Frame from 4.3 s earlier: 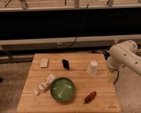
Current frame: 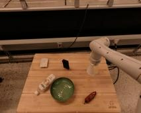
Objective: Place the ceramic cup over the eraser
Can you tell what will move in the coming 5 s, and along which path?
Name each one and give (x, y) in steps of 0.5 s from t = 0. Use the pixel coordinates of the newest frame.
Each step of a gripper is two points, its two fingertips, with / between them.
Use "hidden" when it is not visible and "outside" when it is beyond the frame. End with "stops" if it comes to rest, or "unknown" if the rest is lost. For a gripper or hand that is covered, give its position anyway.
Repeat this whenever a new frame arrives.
robot's right gripper: (94, 74)/(88, 62) (93, 71)/(87, 59) (96, 71)/(90, 59) (95, 72)/(90, 61) (95, 73)/(90, 62) (94, 70)/(92, 64) (93, 70)/(91, 66) (95, 72)/(90, 63) (95, 72)/(90, 63) (94, 68)/(90, 61) (94, 70)/(87, 60)

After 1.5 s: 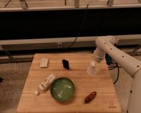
robot's right gripper: (95, 72)/(90, 61) (95, 73)/(90, 62) (94, 70)/(92, 64) (93, 70)/(91, 66) (95, 72)/(90, 63) (95, 72)/(90, 63) (94, 68)/(90, 61) (94, 70)/(87, 60) (88, 64)/(85, 60) (91, 66)/(86, 59) (94, 68)/(87, 57)

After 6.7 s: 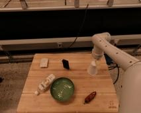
white cup: (93, 68) (93, 68) (93, 68) (90, 67) (88, 65) (83, 62) (78, 56) (74, 54) (72, 55) (69, 57) (68, 59)
robot's right gripper: (97, 70)/(90, 60) (95, 70)/(90, 62) (94, 68)/(92, 65) (92, 66)/(92, 65) (88, 63)/(88, 63) (83, 60)/(83, 59) (78, 55)/(77, 54) (74, 53)/(74, 52) (72, 54)/(71, 54) (69, 55)/(69, 55) (67, 56)/(67, 55)

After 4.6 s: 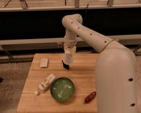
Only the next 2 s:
white cup: (68, 57) (68, 59) (68, 60) (67, 62) (67, 64)
robot's right gripper: (69, 55)/(68, 55) (67, 56)/(66, 56) (67, 58)/(66, 57) (68, 61)/(67, 60) (71, 65)/(63, 59)

